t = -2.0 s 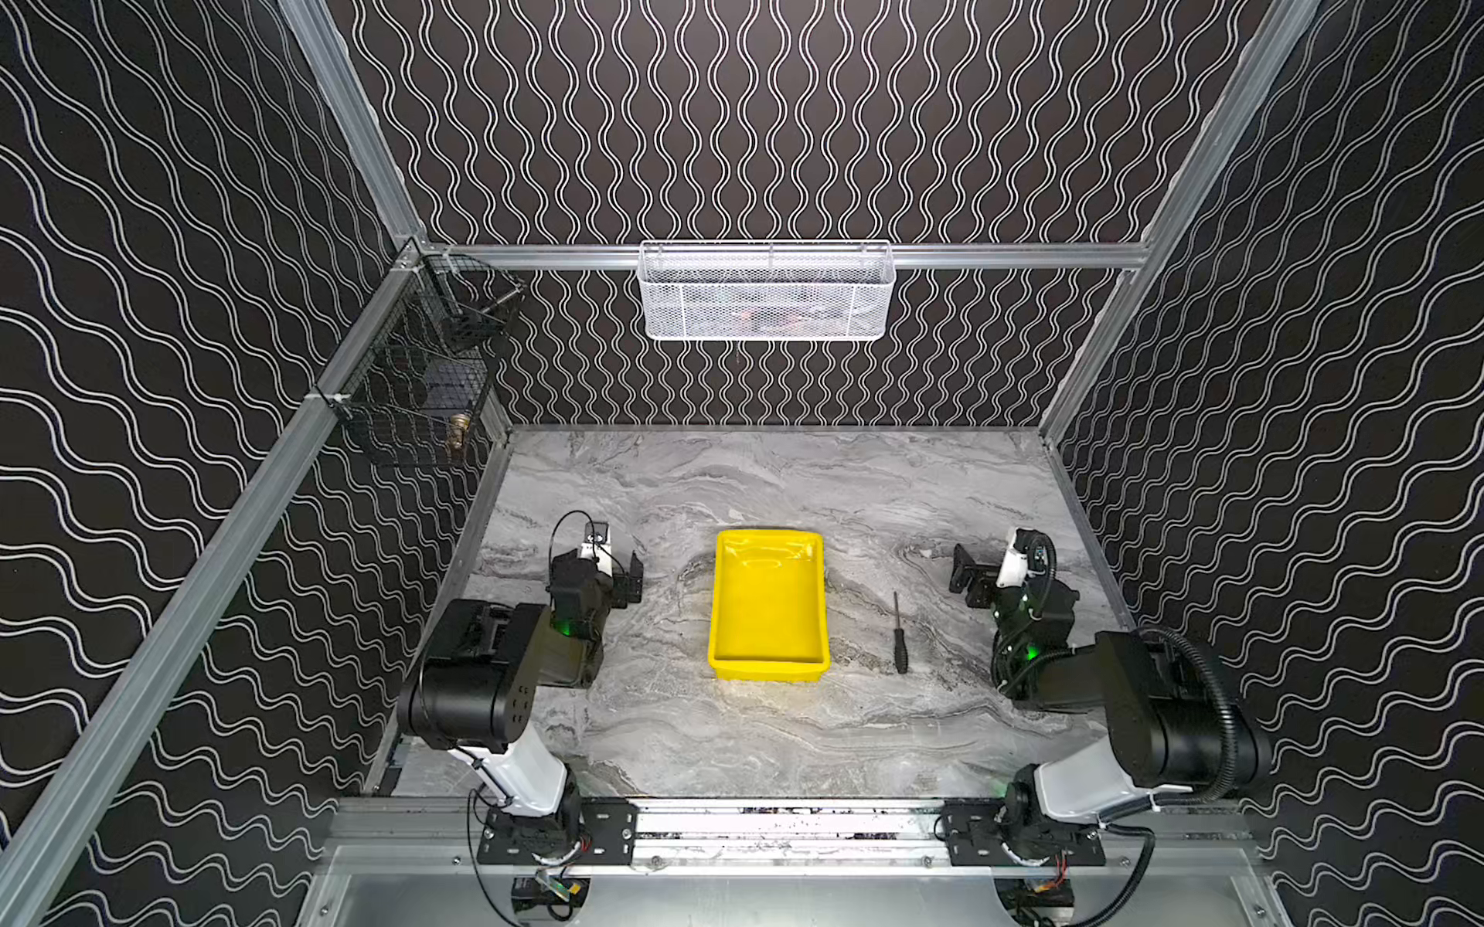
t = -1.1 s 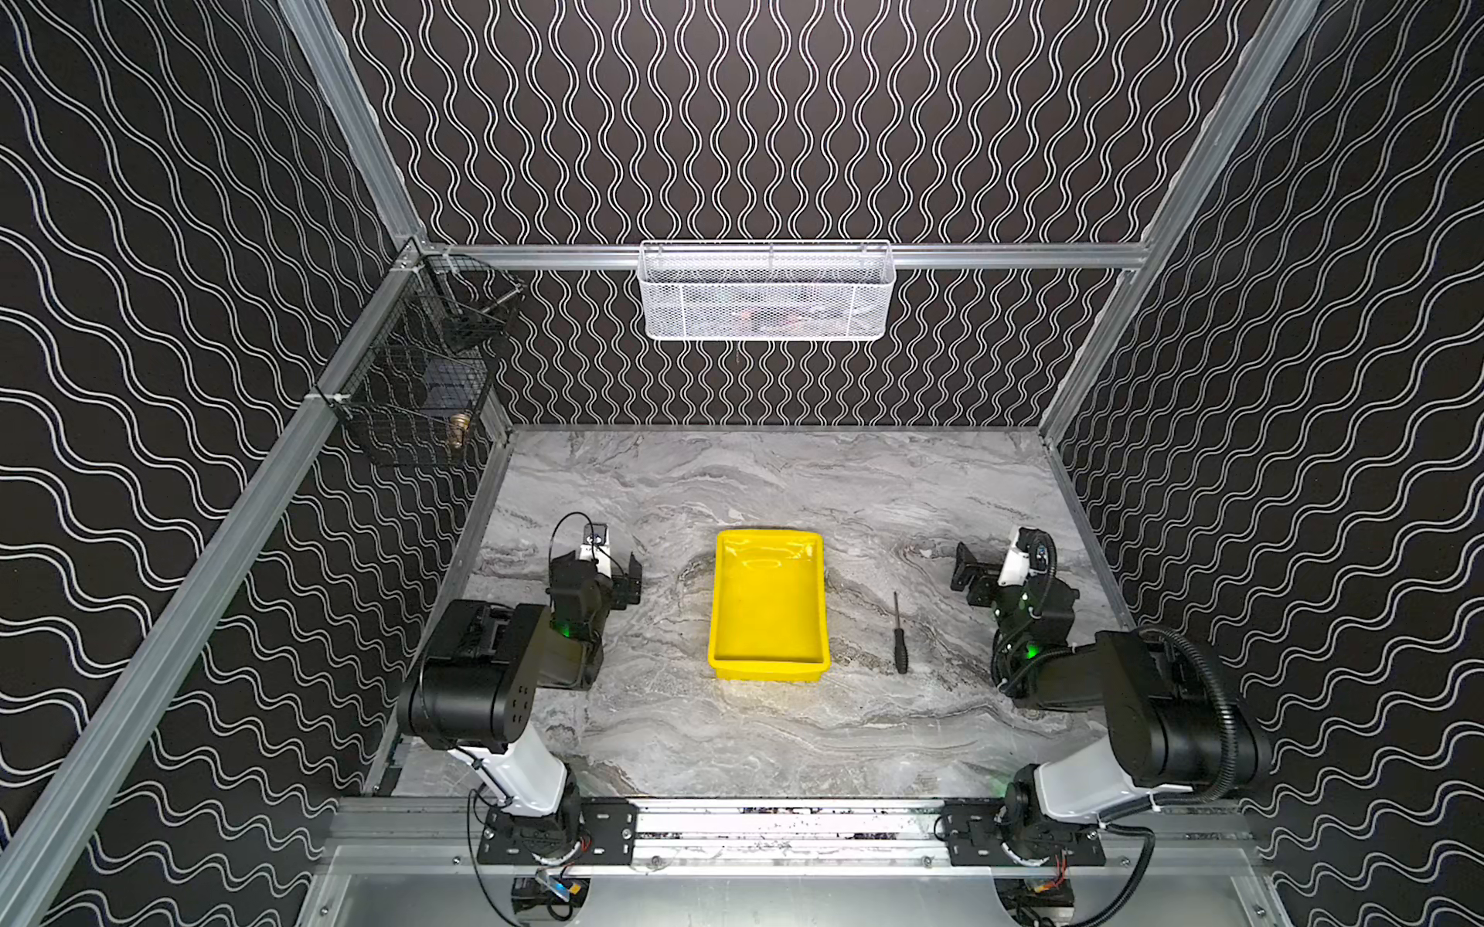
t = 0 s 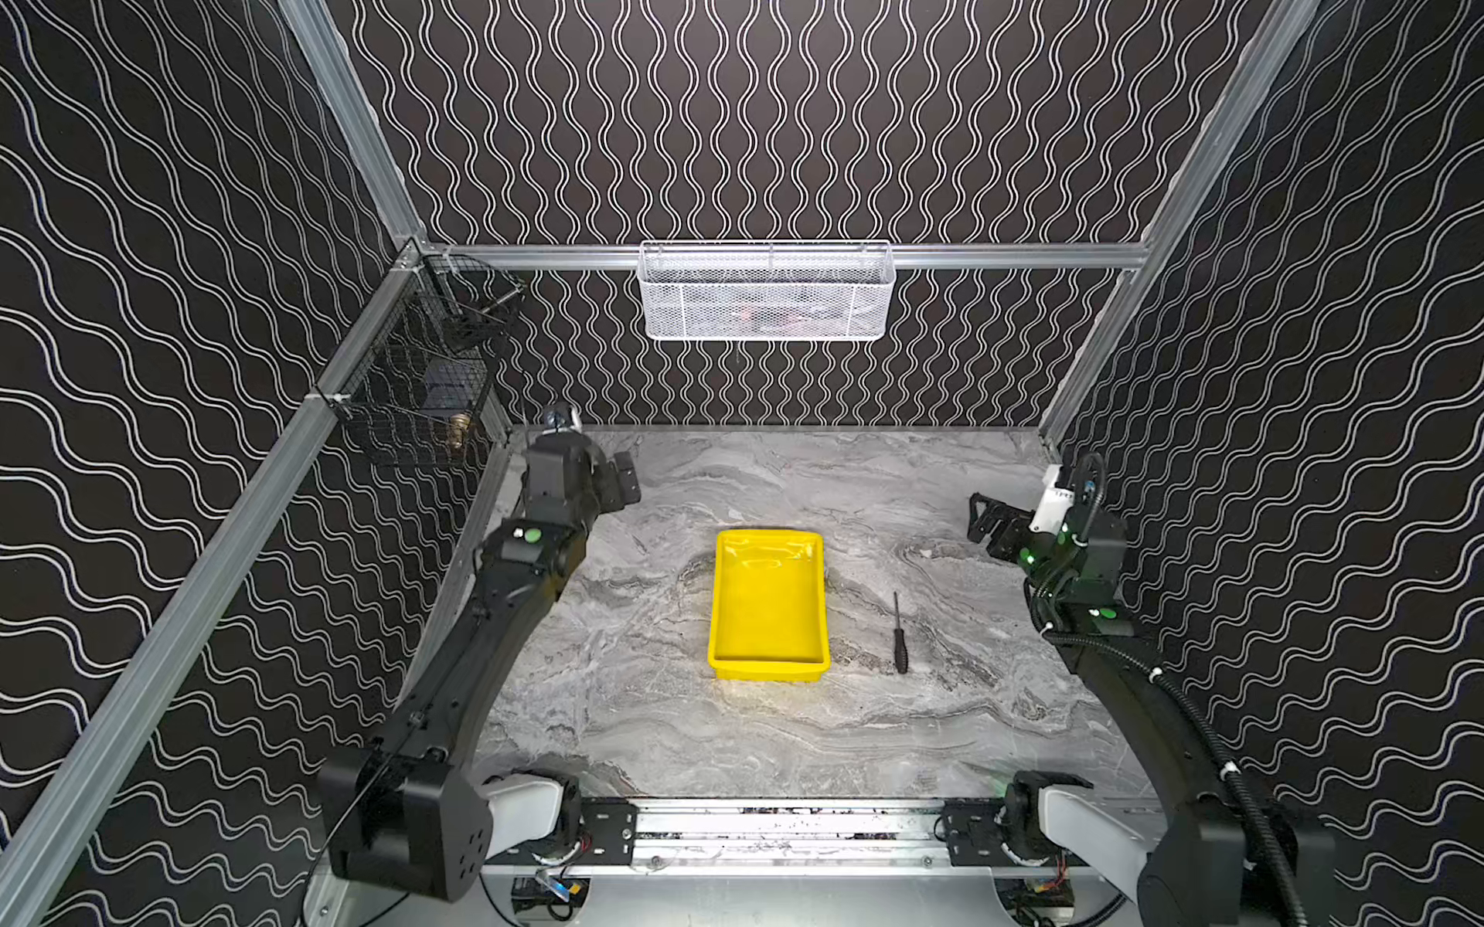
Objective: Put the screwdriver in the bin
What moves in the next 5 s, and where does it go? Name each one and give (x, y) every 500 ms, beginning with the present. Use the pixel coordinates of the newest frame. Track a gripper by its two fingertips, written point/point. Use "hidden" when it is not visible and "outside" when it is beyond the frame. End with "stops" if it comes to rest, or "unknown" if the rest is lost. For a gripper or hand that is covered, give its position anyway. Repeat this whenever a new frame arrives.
robot's left gripper: (563, 470)/(625, 459) (619, 521)/(676, 520) stops
robot's right gripper: (973, 497)/(1026, 514) (902, 589)/(952, 600) (892, 613)/(941, 621) (889, 612)/(932, 619) (885, 610)/(919, 615) (889, 635)/(919, 639) (889, 645)/(909, 647) (894, 646)/(905, 647) (894, 643)/(903, 644) (897, 638)/(905, 639) (895, 626)/(903, 627)

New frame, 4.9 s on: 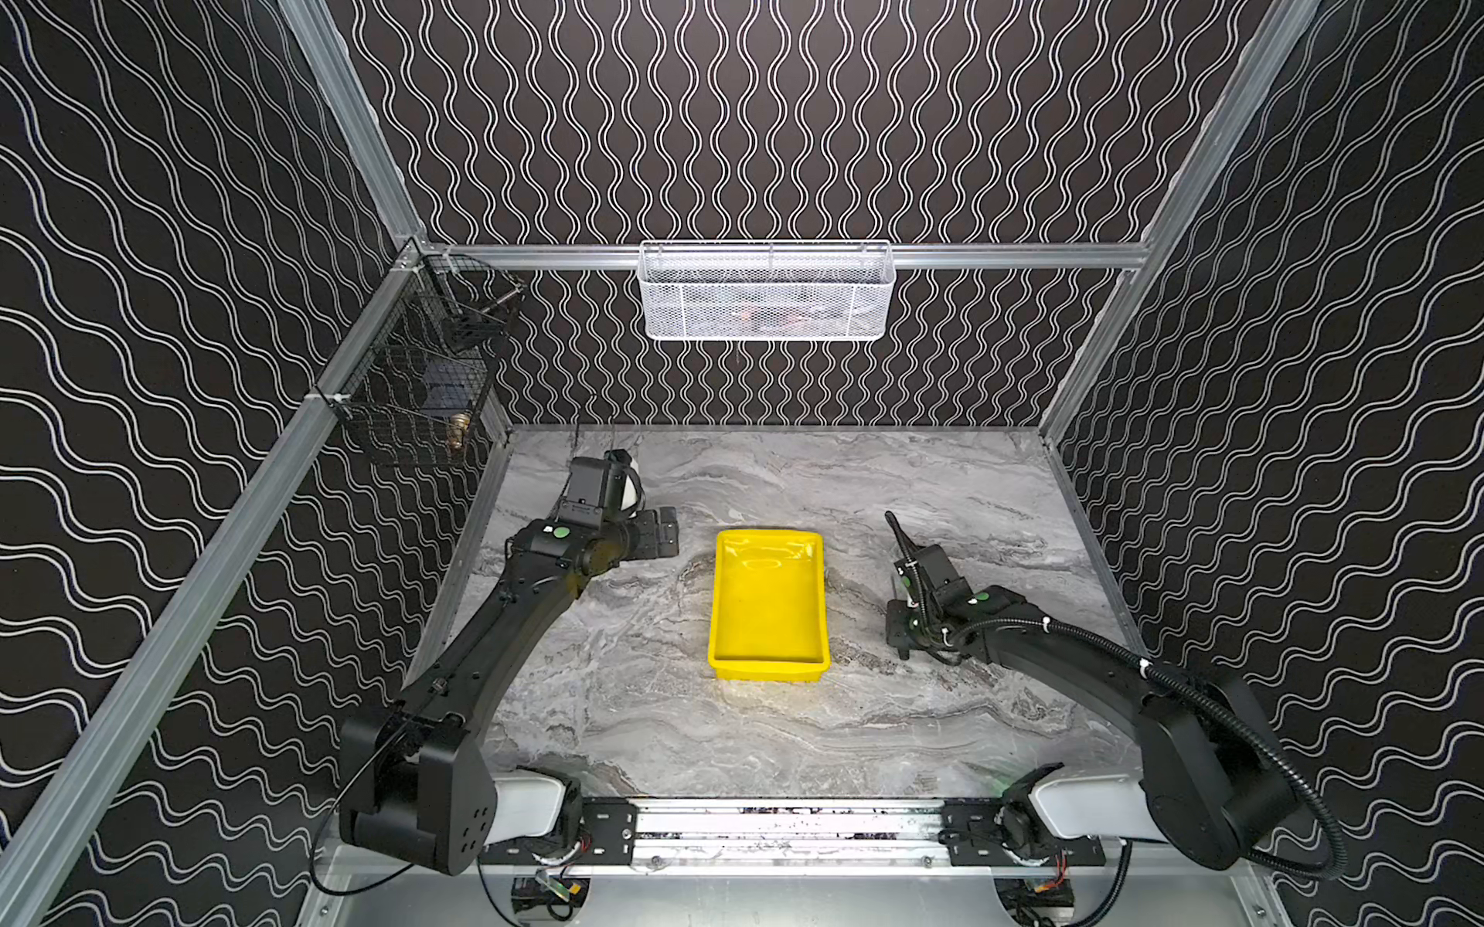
black-handled screwdriver: (900, 621) (895, 596) (858, 558) (789, 587) (770, 603) stops
robot's left gripper: (621, 530)/(677, 528) (620, 528)/(676, 526) (618, 527)/(675, 525) (615, 528)/(673, 526) (613, 529)/(671, 528) (613, 529)/(670, 528) (610, 528)/(668, 527) (607, 521)/(666, 521) (596, 520)/(656, 519) (589, 514)/(651, 514) (580, 529)/(640, 525)
robot's right gripper: (895, 628)/(904, 628) (892, 602)/(900, 602) (850, 562)/(858, 561) (785, 595)/(792, 593) (769, 611)/(776, 609) (761, 614)/(776, 609) (760, 561)/(782, 554) (865, 492)/(899, 492) (934, 503)/(977, 510) (950, 515)/(1007, 526) (962, 504)/(1018, 519)

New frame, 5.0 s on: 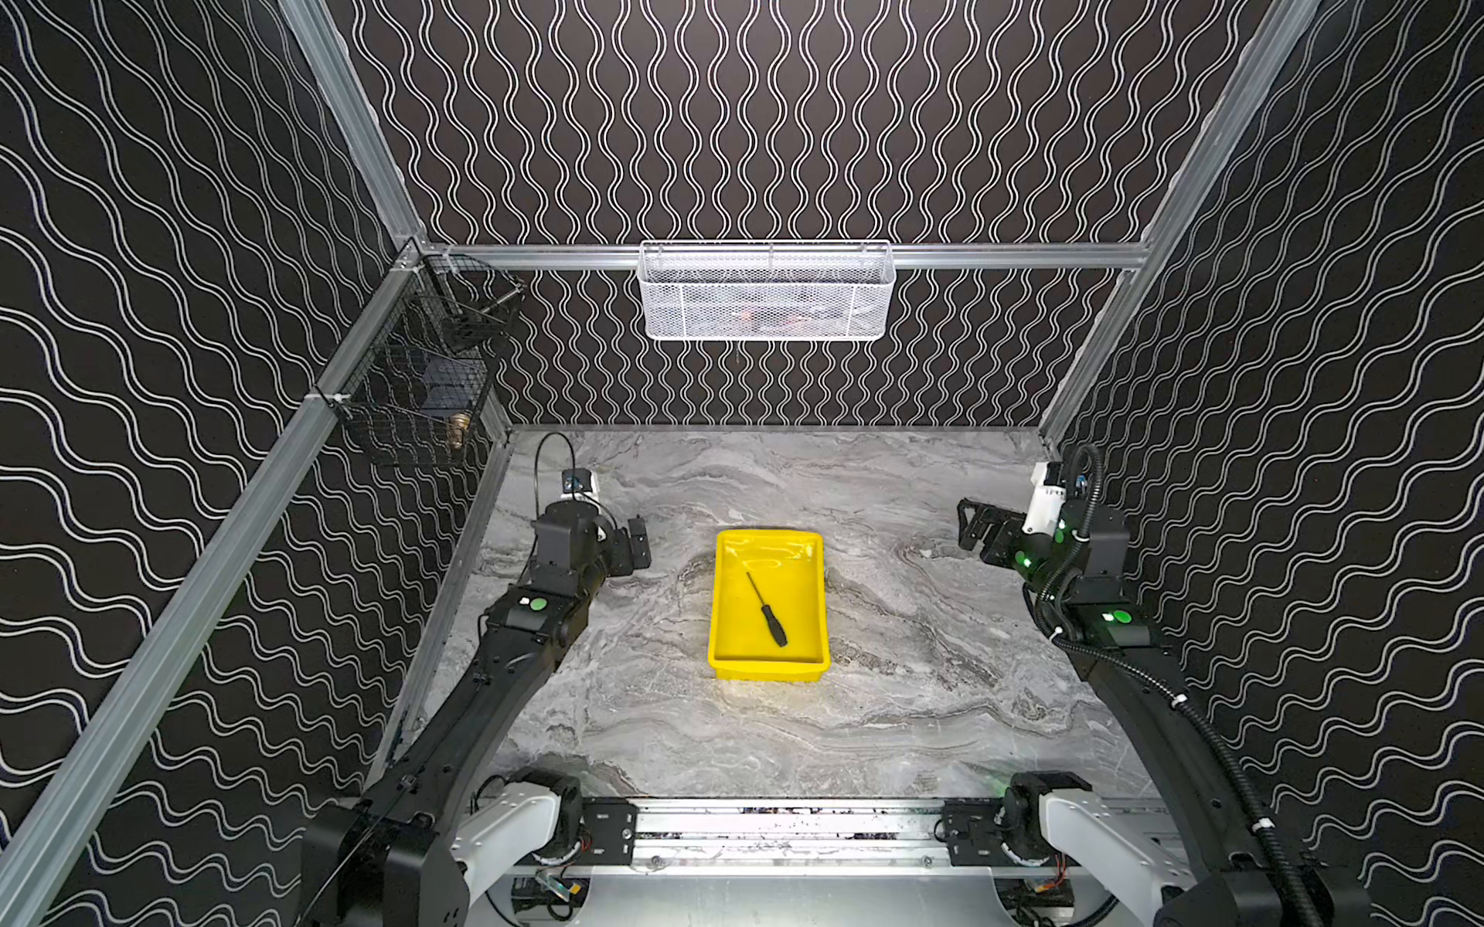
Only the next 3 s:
robot's left gripper: (579, 526)/(640, 522) (576, 535)/(636, 534) (560, 556)/(619, 555) (570, 558)/(627, 561) (559, 556)/(615, 555) (587, 546)/(639, 555) (581, 547)/(634, 554)
robot's right gripper: (961, 504)/(1017, 518) (969, 516)/(1029, 529) (962, 547)/(1024, 552) stops

